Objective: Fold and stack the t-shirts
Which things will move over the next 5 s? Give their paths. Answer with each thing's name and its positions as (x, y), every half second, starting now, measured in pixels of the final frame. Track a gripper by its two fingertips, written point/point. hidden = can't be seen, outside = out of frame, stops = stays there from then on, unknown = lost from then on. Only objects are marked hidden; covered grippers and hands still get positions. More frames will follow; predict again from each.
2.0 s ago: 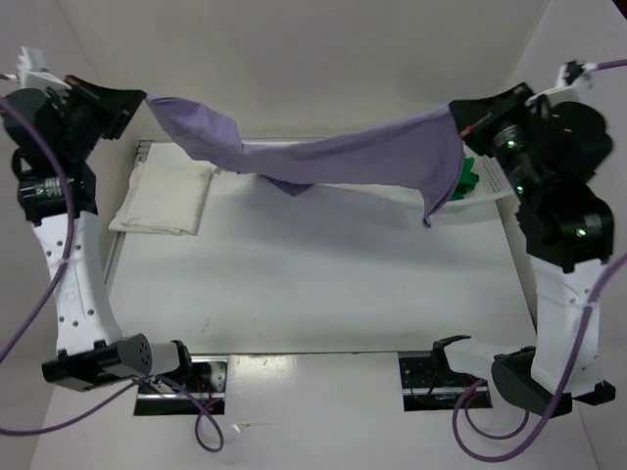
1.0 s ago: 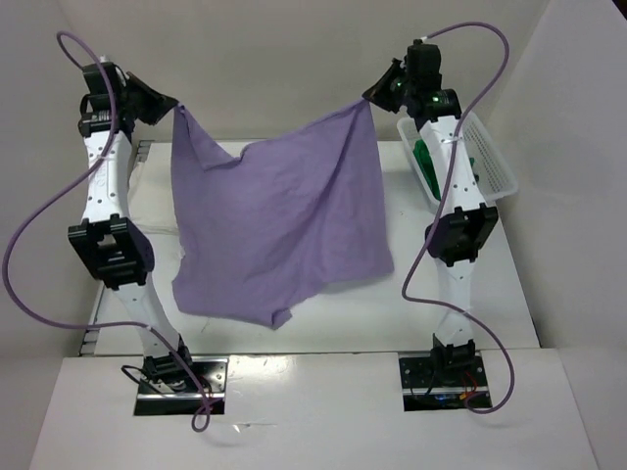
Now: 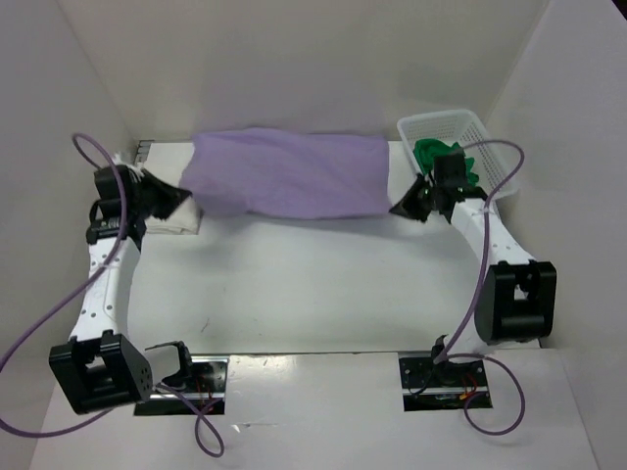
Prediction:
purple t-shirt: (290, 174) (298, 209) (308, 217) (311, 214) (312, 208) (315, 207) (315, 207) (315, 207) (315, 207) (316, 205) (312, 208)
robot's left gripper: (189, 191)/(189, 191) (201, 257)/(201, 257) (195, 238)/(195, 238) (205, 200)/(205, 200) (213, 169)/(213, 169) (225, 170)/(231, 165) (197, 217)/(201, 213) (207, 232)/(208, 231) (209, 228)/(209, 228) (208, 234)/(208, 234) (196, 247)/(196, 247)
robot's right gripper: (391, 210)/(391, 210) (409, 258)/(409, 258) (416, 271)/(416, 271) (407, 266)/(407, 266) (419, 255)/(419, 255) (421, 246)/(422, 247) (416, 246)/(416, 246) (408, 256)/(417, 266) (407, 271)/(412, 276) (425, 266)/(425, 266) (417, 248)/(429, 257)

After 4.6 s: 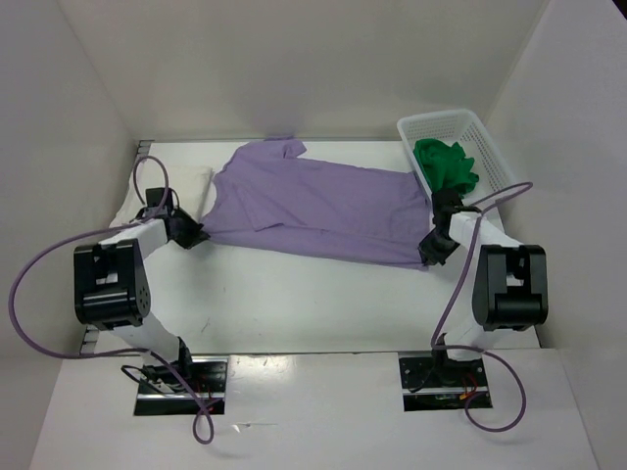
purple t-shirt: (316, 205) (311, 209) (306, 212) stops
robot's left gripper: (207, 236)/(207, 236) (197, 254)/(199, 251) (201, 248)/(203, 246) (240, 232)/(242, 230) (243, 244)/(246, 241) (240, 250)/(243, 247) (248, 249)/(249, 249) (258, 224)/(258, 224) (276, 216)/(276, 216) (271, 211)/(274, 210) (263, 254)/(263, 253)
robot's right gripper: (427, 263)/(427, 263) (409, 242)/(421, 250) (365, 240)/(365, 240) (359, 245)/(359, 245) (359, 248)/(360, 249) (359, 249)/(361, 250) (359, 250)/(361, 251) (358, 249)/(360, 250) (358, 249)/(360, 251) (348, 256)/(348, 256) (333, 257)/(333, 257)

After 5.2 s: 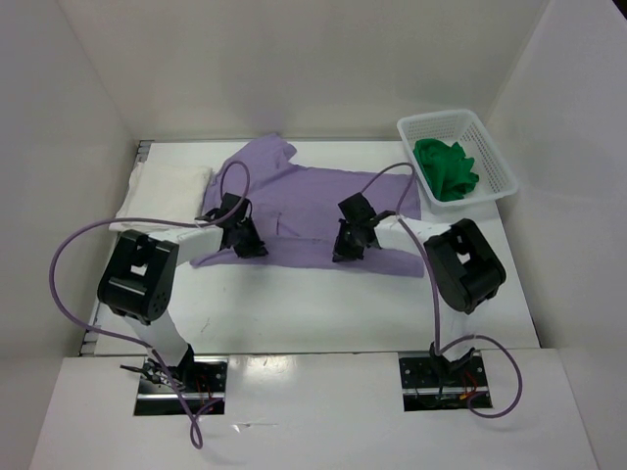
purple t-shirt: (303, 214) (304, 238) (306, 246) stops
robot's left gripper: (266, 254)/(266, 254) (268, 292)/(269, 292) (258, 278)/(261, 277) (256, 160)/(259, 159) (237, 149)/(250, 145) (245, 157)/(255, 154) (250, 151)/(251, 150) (246, 153)/(253, 152) (249, 157)/(253, 157) (254, 158)/(254, 158) (255, 152)/(255, 152)
robot's right gripper: (335, 260)/(335, 260) (347, 283)/(347, 283) (347, 277)/(350, 278) (345, 238)/(345, 238) (340, 239)/(340, 239) (338, 242)/(338, 242) (337, 243)/(337, 243) (340, 220)/(340, 220) (343, 211)/(343, 211) (359, 200)/(359, 200) (393, 208)/(396, 210)

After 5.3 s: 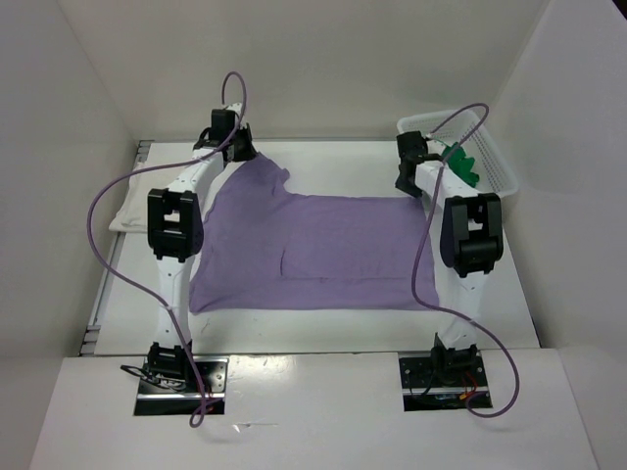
purple t-shirt: (307, 247) (307, 247) (307, 247) (307, 247) (307, 248) (308, 255) (311, 266) (313, 269) stops
robot's left gripper: (257, 154)/(257, 154) (259, 150)/(259, 150) (260, 157)/(260, 157) (261, 155)/(261, 155) (256, 153)/(256, 153) (224, 172)/(224, 172) (212, 203)/(212, 203) (217, 225)/(217, 225) (208, 265)/(217, 260) (223, 230)/(233, 226) (227, 237)/(234, 232)
robot's right gripper: (407, 191)/(413, 194) (408, 197)/(416, 200) (406, 197)/(415, 200) (409, 197)/(409, 197) (413, 201)/(413, 201) (415, 225)/(415, 225) (426, 240)/(426, 240) (429, 241)/(429, 241) (429, 244)/(437, 248) (339, 255)/(339, 255) (265, 284)/(277, 286)

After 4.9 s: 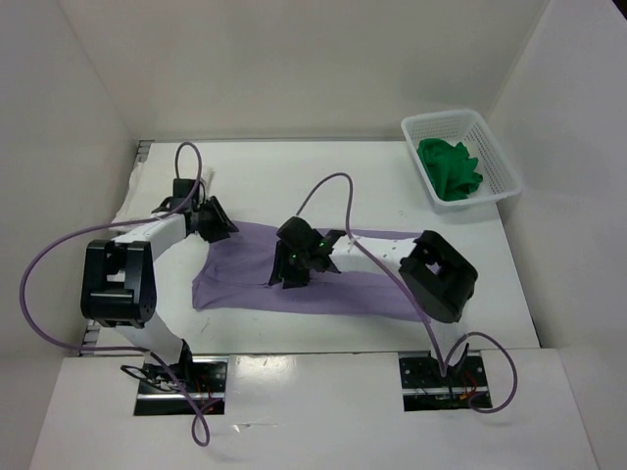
robot's left gripper: (230, 234)/(237, 229) (228, 237)/(234, 233) (229, 240)/(234, 235) (226, 237)/(232, 233) (224, 235)/(229, 231) (215, 233)/(221, 230) (233, 275)/(237, 273) (229, 283)/(229, 282) (233, 234)/(234, 233) (237, 228)/(240, 226) (236, 213)/(238, 211)
robot's right gripper: (271, 283)/(283, 285) (263, 280)/(268, 281) (276, 287)/(276, 287) (281, 289)/(281, 289) (287, 287)/(294, 287) (285, 266)/(285, 266) (285, 278)/(285, 278) (283, 276)/(290, 276) (264, 220)/(270, 220) (249, 230)/(260, 228) (255, 230)/(255, 230)

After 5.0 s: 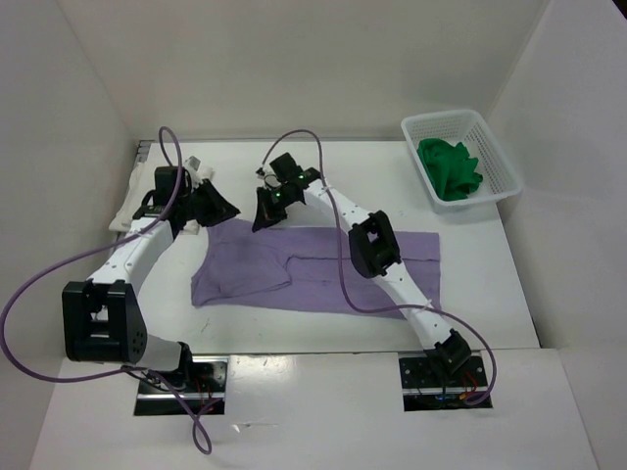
purple t-shirt: (315, 269) (333, 251) (353, 234) (350, 228) (331, 230) (331, 230) (331, 230) (322, 229) (312, 228) stops
robot's left gripper: (236, 213)/(238, 211) (283, 255)/(290, 253) (335, 289)/(349, 285) (330, 286)/(330, 286) (262, 286)/(282, 277) (278, 233)/(291, 225) (295, 200)/(295, 200) (242, 203)/(258, 186) (249, 291)/(259, 284) (266, 309)/(277, 302) (269, 310)/(269, 310)
robot's right gripper: (255, 230)/(255, 230) (325, 142)/(333, 149) (320, 136)/(332, 144) (345, 115)/(360, 122) (362, 241)/(376, 249) (375, 273)/(376, 273) (375, 272)/(378, 275) (366, 281)/(374, 285) (365, 302)/(374, 308) (367, 301)/(376, 307) (367, 308)/(367, 308)

